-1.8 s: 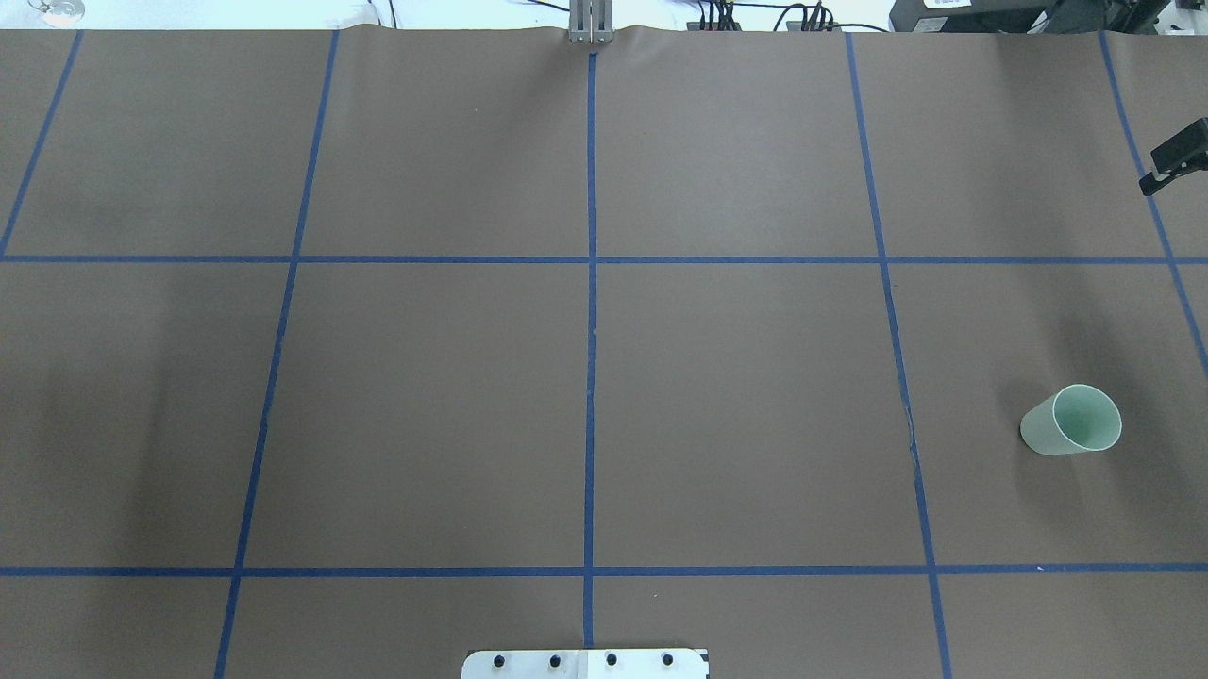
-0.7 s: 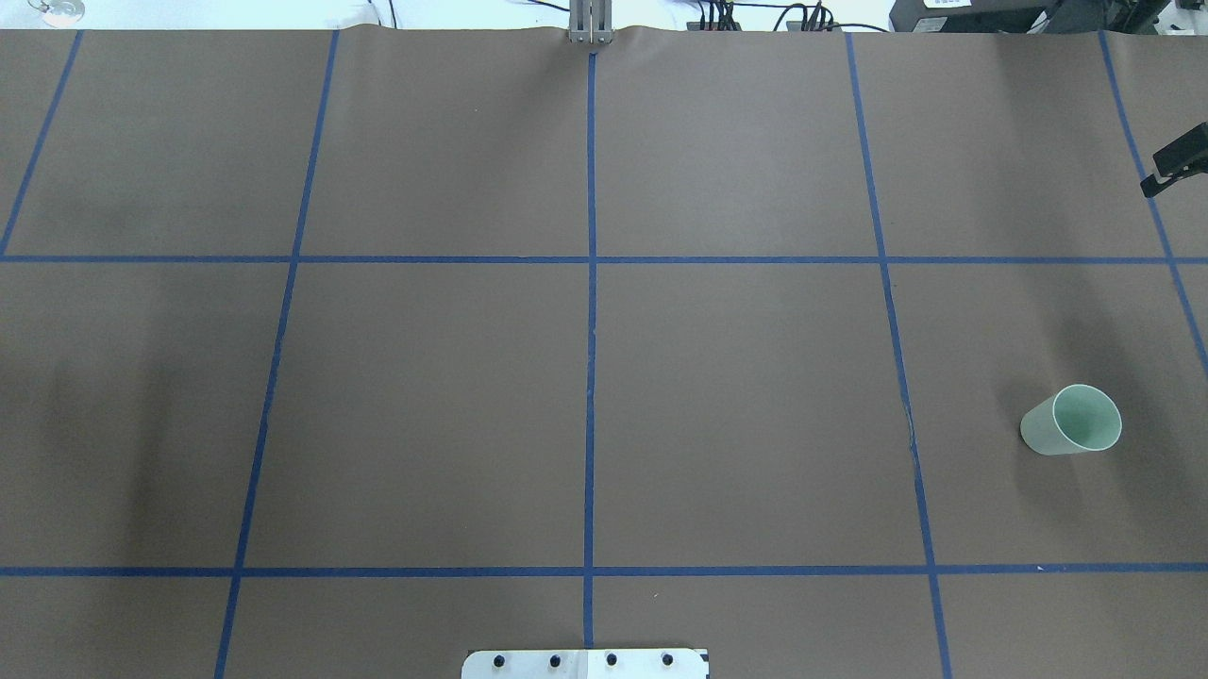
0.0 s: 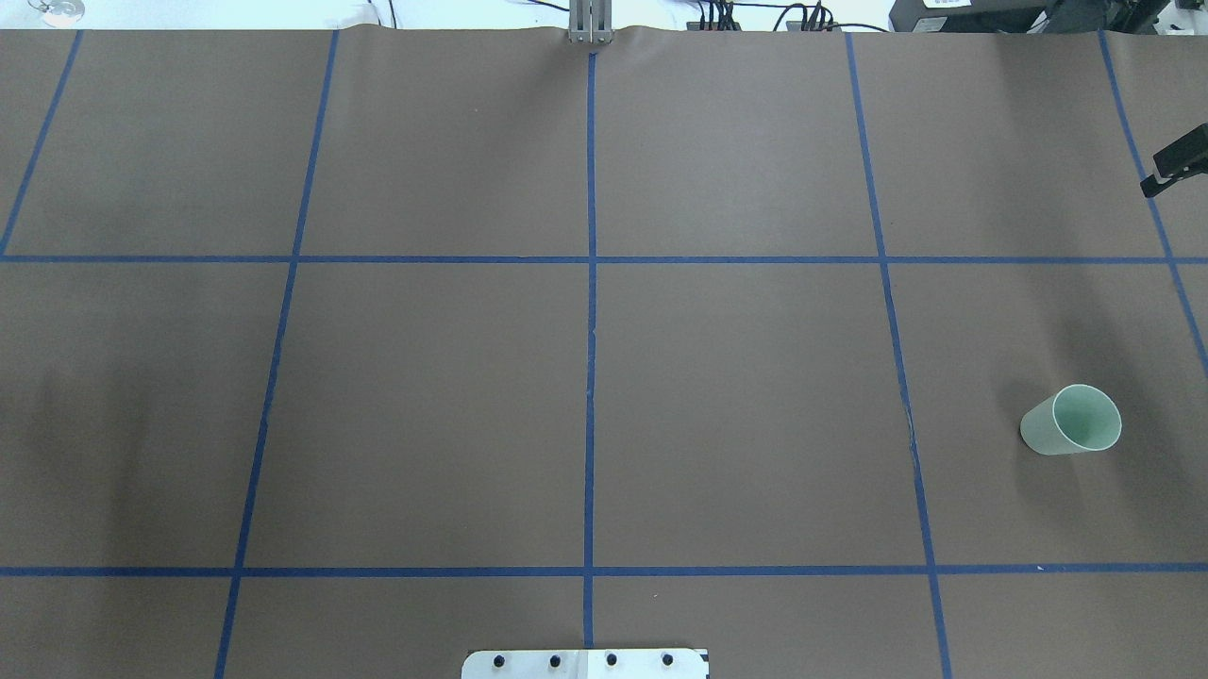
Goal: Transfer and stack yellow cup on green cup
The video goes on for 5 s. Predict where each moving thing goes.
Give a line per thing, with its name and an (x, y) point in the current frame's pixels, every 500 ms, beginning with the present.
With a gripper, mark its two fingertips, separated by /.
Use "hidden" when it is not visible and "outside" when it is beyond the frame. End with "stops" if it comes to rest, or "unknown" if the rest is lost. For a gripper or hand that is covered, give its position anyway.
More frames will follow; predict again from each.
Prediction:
robot's right gripper: (1146, 192)/outside (1146, 193)/outside (1135, 195)/(1200, 192) (1136, 205)/(1200, 201) (1134, 216)/(1198, 211) (1120, 227)/(1183, 220) (1120, 238)/(1182, 230) (1123, 242)/(1185, 235) (1120, 242)/(1183, 234) stops

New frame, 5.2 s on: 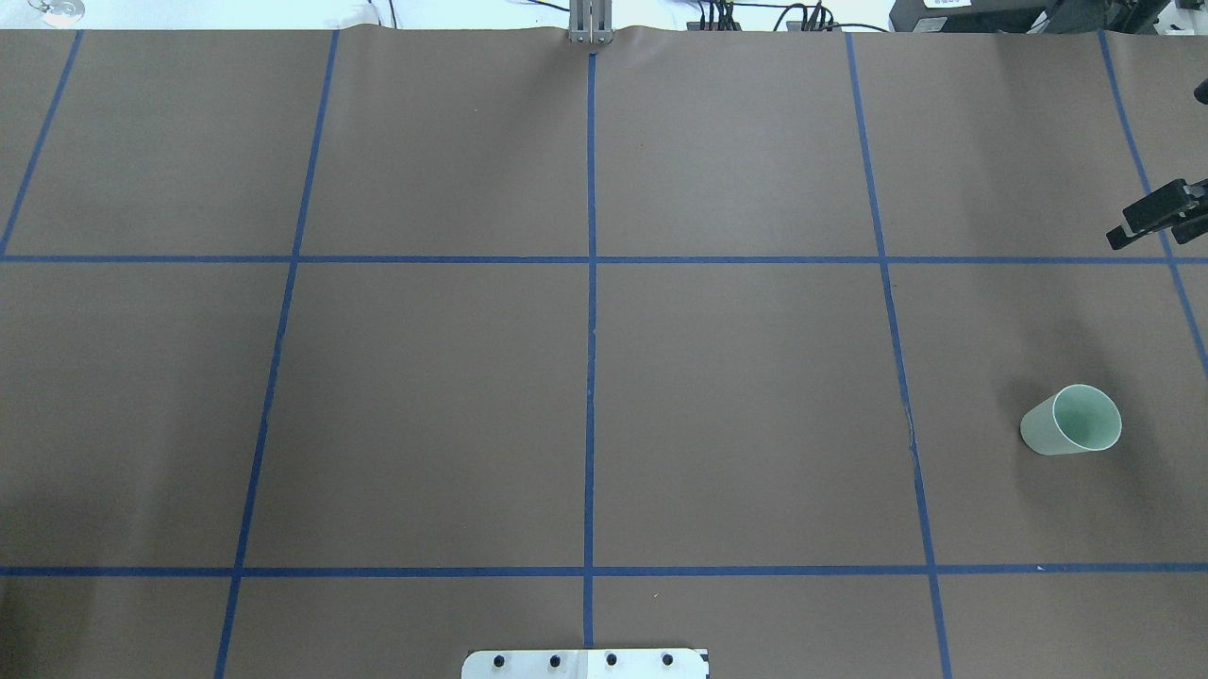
yellow cup: hidden hidden hidden hidden hidden hidden hidden hidden (376, 120) (522, 173) (625, 215)
robot's left gripper: outside outside outside outside outside outside outside (128, 135)/(181, 126) (373, 118)/(421, 116) (516, 171)/(564, 180) (619, 206)/(667, 226)
robot's right gripper: (1112, 243)/(1172, 238) (1111, 243)/(1171, 237) (1102, 234)/(1161, 229) (1095, 230)/(1155, 226) (1091, 222)/(1151, 219) (1077, 211)/(1136, 210) (1061, 201)/(1121, 200) (1019, 192)/(1076, 187) (976, 163)/(1032, 157) (876, 140)/(935, 137) (771, 151)/(834, 153)

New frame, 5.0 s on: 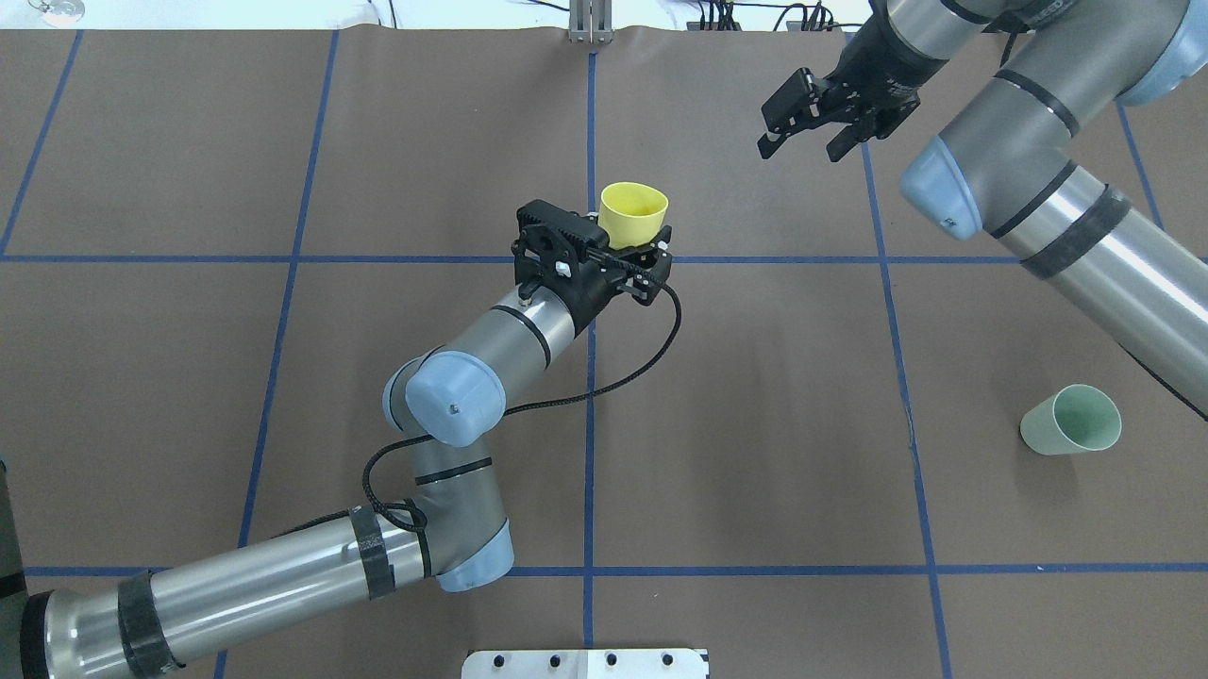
yellow cup: (630, 217) (658, 273) (657, 306) (663, 315) (668, 319) (670, 321) (670, 321) (670, 321) (670, 321) (676, 328) (738, 294)
robot's left gripper: (622, 209)/(670, 230) (657, 259)/(699, 291) (658, 292)/(697, 328) (665, 301)/(705, 339) (670, 302)/(709, 340) (672, 305)/(712, 343) (673, 305)/(713, 343) (674, 305)/(713, 343) (673, 306)/(713, 344) (672, 311)/(723, 361) (673, 309)/(729, 363)
robot's right gripper: (767, 153)/(829, 155) (719, 180)/(781, 183) (694, 219)/(755, 216) (692, 266)/(749, 258) (690, 298)/(744, 290) (686, 309)/(734, 301) (689, 313)/(720, 308) (687, 315)/(716, 310) (695, 315)/(703, 314) (698, 317)/(701, 316) (730, 314)/(732, 314)

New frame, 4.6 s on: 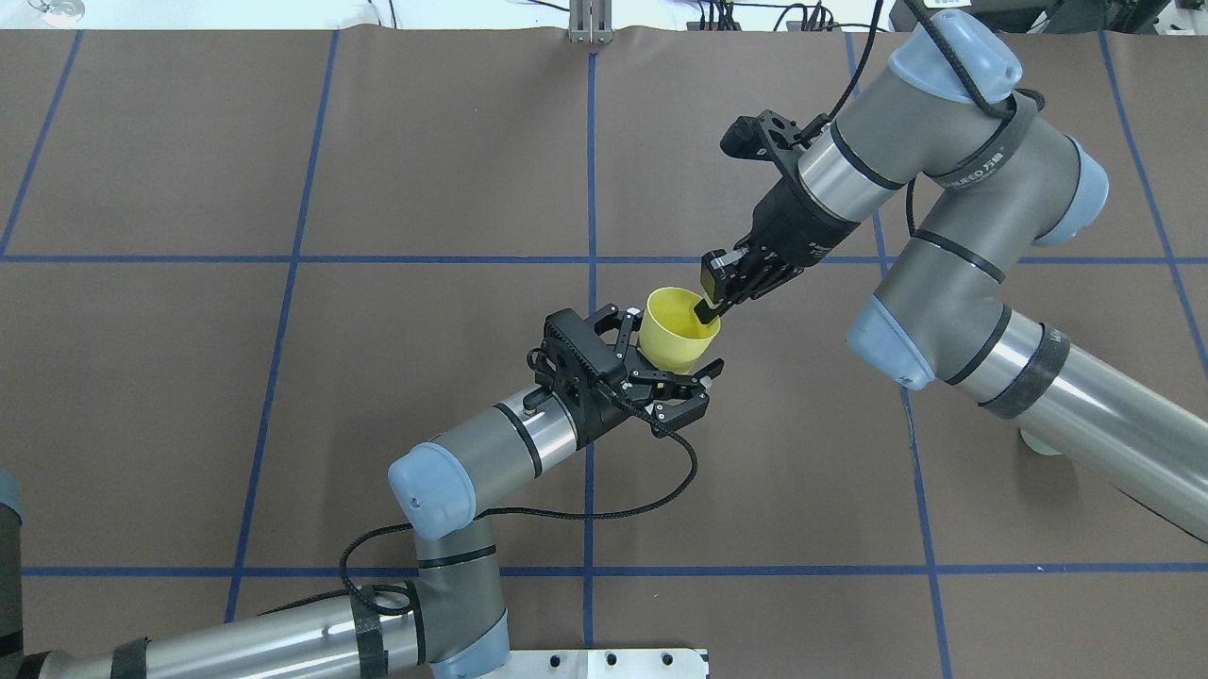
yellow cup: (678, 330) (757, 283) (836, 236) (965, 257) (1089, 327) (1123, 361) (1108, 389) (1095, 403) (1083, 415) stops
robot's left gripper: (670, 310)/(725, 363) (674, 309)/(730, 363) (668, 305)/(725, 358) (595, 230)/(656, 270) (499, 152)/(561, 168) (434, 116)/(497, 126) (435, 127)/(497, 134) (411, 106)/(472, 110) (314, 78)/(378, 81) (193, 72)/(261, 85) (60, 94)/(126, 104)
robot's right gripper: (701, 317)/(703, 317) (744, 312)/(747, 312) (853, 231)/(855, 231) (1011, 252)/(1013, 252) (1133, 323)/(1136, 324) (1165, 357)/(1168, 357) (1150, 383)/(1152, 384) (1144, 396)/(1147, 396) (1113, 384)/(1161, 389) (1066, 298)/(1140, 302) (1049, 215)/(1124, 225)

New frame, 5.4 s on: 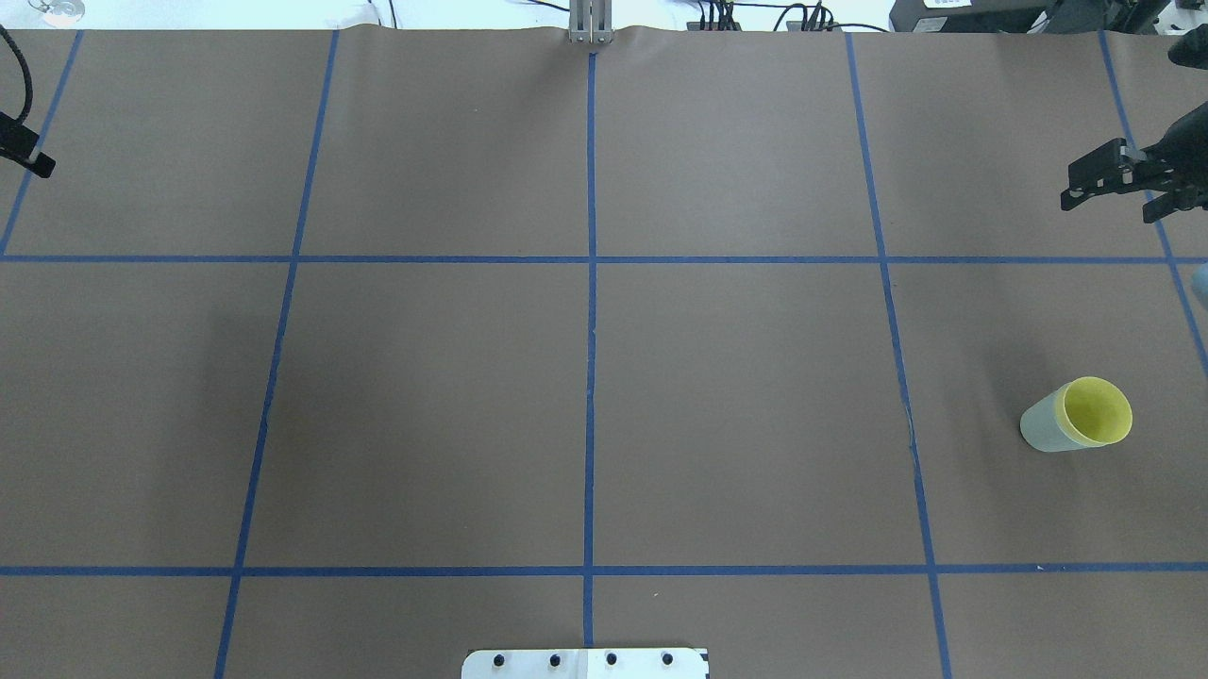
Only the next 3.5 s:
robot's left gripper: outside/(53, 173) outside outside stops
robot's right gripper: (1067, 204)/(1143, 215) (1125, 201)/(1198, 207) (1136, 209)/outside (1131, 209)/(1204, 214) (1135, 210)/(1206, 216) (1140, 206)/outside stops

